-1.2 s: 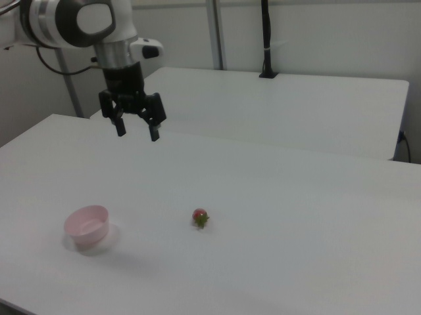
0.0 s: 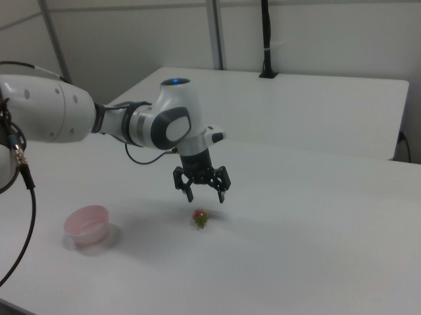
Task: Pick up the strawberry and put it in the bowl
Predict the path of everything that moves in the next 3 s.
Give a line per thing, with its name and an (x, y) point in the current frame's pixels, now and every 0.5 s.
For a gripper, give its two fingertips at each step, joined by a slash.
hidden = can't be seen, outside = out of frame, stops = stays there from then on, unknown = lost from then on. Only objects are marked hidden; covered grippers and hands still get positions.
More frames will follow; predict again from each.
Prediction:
red strawberry: (200, 217) (200, 217) (195, 211) (188, 202) (144, 193) (107, 199) (90, 220)
black two-finger gripper: (191, 201)/(222, 202) (187, 213)/(218, 213) (183, 211)/(209, 211) (180, 204)/(197, 203) (138, 196)/(153, 195) (103, 190)/(123, 190) (90, 188)/(119, 188)

